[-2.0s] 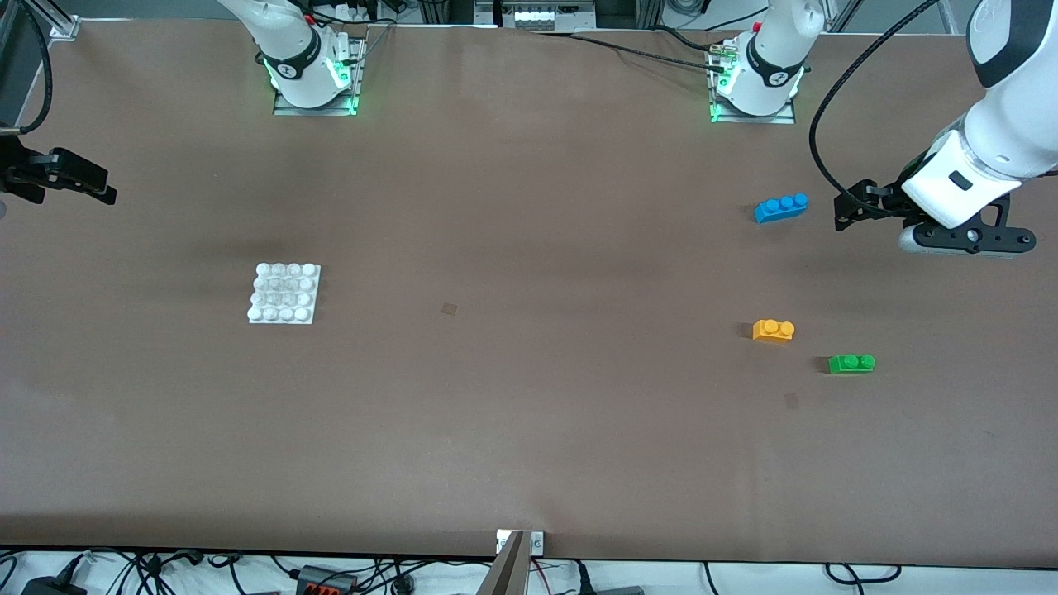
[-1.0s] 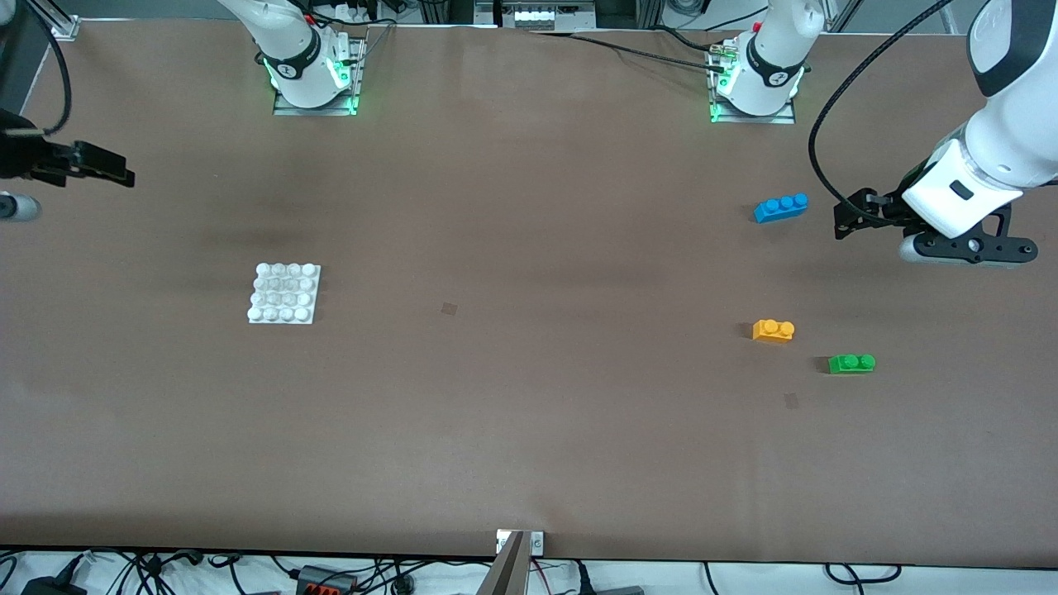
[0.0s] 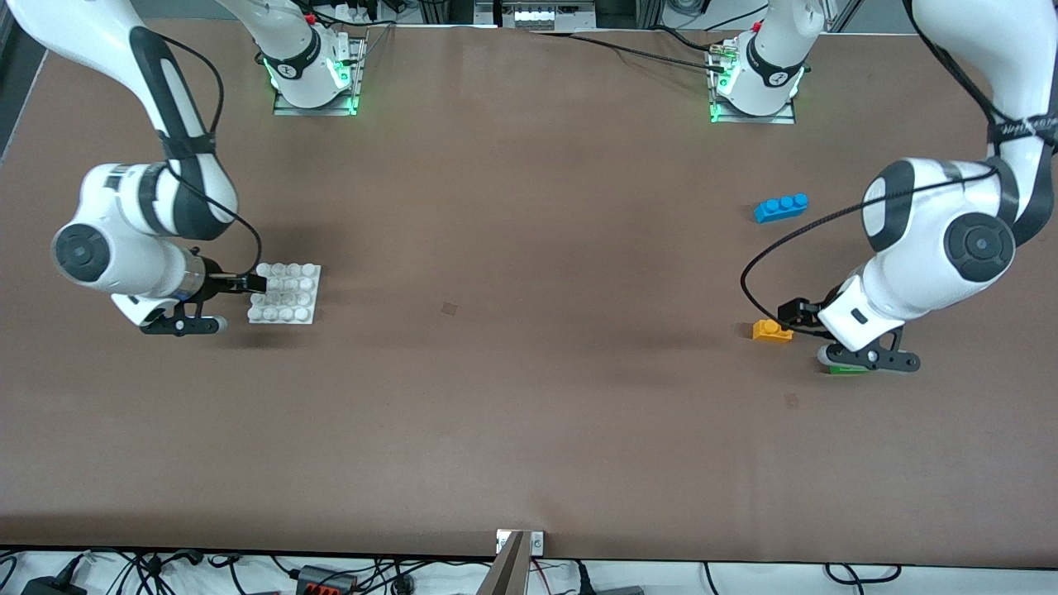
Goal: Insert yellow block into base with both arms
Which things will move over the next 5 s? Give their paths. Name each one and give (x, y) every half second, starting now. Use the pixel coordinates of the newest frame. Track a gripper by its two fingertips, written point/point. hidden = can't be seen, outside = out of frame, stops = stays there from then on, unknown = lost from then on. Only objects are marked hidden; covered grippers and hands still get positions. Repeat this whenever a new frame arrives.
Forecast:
white studded base: (284, 293) (284, 293) (284, 293) (284, 293) (284, 293) (285, 293) (286, 293) (306, 291) (355, 286) (454, 285) (474, 286)
yellow block: (772, 331) (772, 331) (772, 331) (772, 331) (772, 331) (772, 331) (772, 331) (772, 331) (772, 332) (770, 337) (746, 328)
robot's left gripper: (784, 327)/(835, 333) (763, 333)/(810, 341) (763, 327)/(808, 336) (759, 325)/(804, 334) (756, 325)/(800, 334) (754, 325)/(797, 334) (752, 324)/(795, 334) (751, 324)/(794, 333) (754, 326)/(788, 333) (756, 332)/(786, 339) (704, 309)/(737, 315)
robot's right gripper: (216, 289)/(261, 290) (238, 289)/(280, 292) (255, 290)/(296, 293) (253, 293)/(294, 296) (249, 293)/(286, 297) (244, 294)/(278, 298) (250, 295)/(277, 297) (269, 296)/(297, 296) (323, 295)/(350, 291) (422, 292)/(448, 289) (481, 290)/(507, 290)

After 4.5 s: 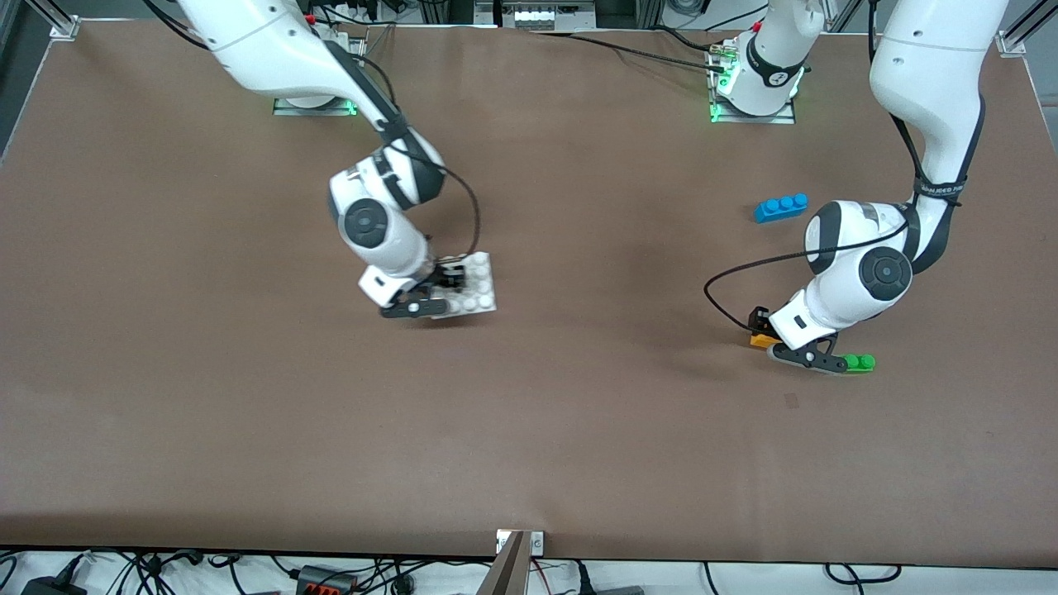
white studded base: (461, 286) (476, 286) (490, 287) (504, 287) (518, 288) (526, 286) (584, 273) stops
yellow block: (769, 337) (743, 327) (718, 316) (693, 306) (670, 296) (673, 296) (673, 296) (673, 296) (672, 295) (668, 293) hidden
robot's left gripper: (754, 332)/(785, 339) (695, 305)/(729, 311) (652, 288)/(685, 292) (653, 289)/(686, 292) (655, 289)/(688, 293) (658, 288)/(691, 292) (658, 288)/(691, 292) (658, 289)/(691, 292) (658, 289)/(691, 292) (647, 283)/(680, 287) (584, 260)/(616, 262)
robot's right gripper: (429, 292)/(456, 289) (481, 290)/(507, 290) (481, 290)/(507, 290) (481, 290)/(507, 290) (487, 291)/(511, 291) (499, 290)/(521, 290) (555, 276)/(577, 276) (538, 277)/(578, 278) (464, 277)/(513, 283) (277, 260)/(334, 256) (99, 214)/(161, 210)

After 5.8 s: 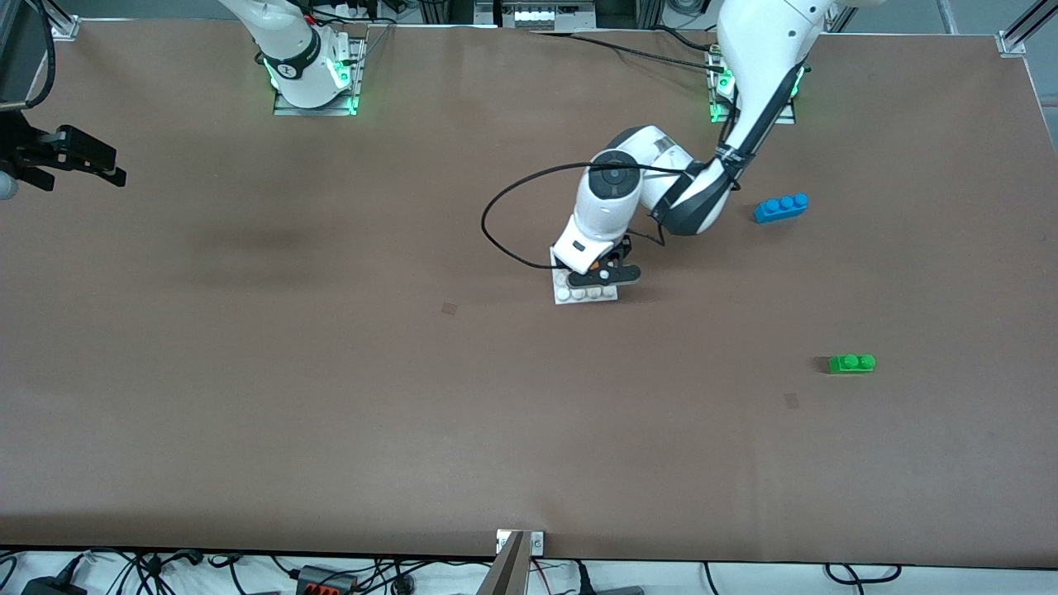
robot's left gripper: (570, 266)/(601, 263) (565, 266)/(596, 262) (566, 265)/(596, 262) (568, 263)/(598, 260) (571, 262)/(601, 259) (570, 262)/(600, 259) (569, 261)/(599, 259) (567, 257)/(597, 255) (572, 258)/(602, 256) (568, 265)/(610, 262) (611, 298)/(656, 291)

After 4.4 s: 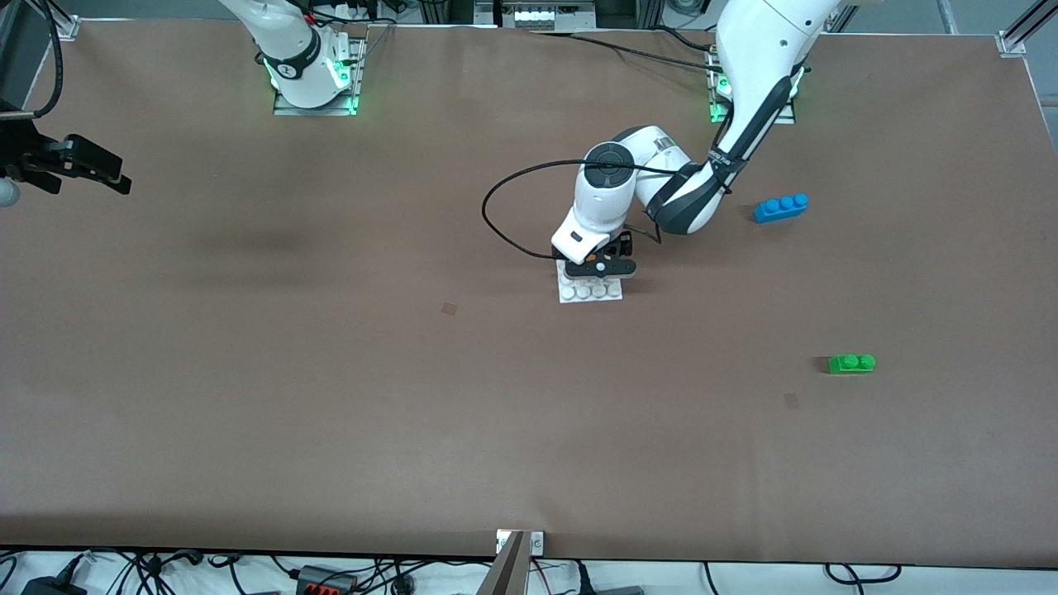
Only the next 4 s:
robot's left gripper: (567, 261)/(609, 259) (599, 292)/(644, 285) (694, 302)/(745, 294) (783, 266)/(841, 264) (844, 246)/(902, 242) (847, 217)/(909, 212) stops

